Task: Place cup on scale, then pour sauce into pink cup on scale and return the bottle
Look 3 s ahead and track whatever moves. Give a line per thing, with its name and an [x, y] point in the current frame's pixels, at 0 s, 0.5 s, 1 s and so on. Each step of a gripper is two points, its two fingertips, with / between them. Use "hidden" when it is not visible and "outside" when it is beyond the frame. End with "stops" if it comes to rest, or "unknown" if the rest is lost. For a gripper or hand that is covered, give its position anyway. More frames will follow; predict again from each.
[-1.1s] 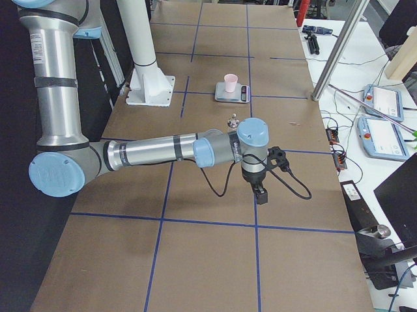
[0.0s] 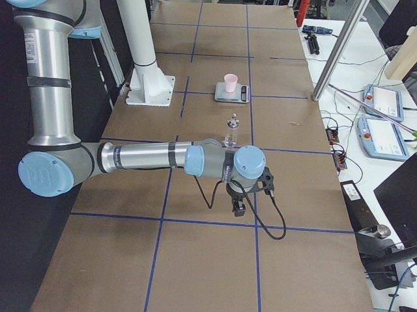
robot's right gripper: [230, 187]/[235, 210] [233, 190]/[241, 212] [236, 189]/[244, 210] stops

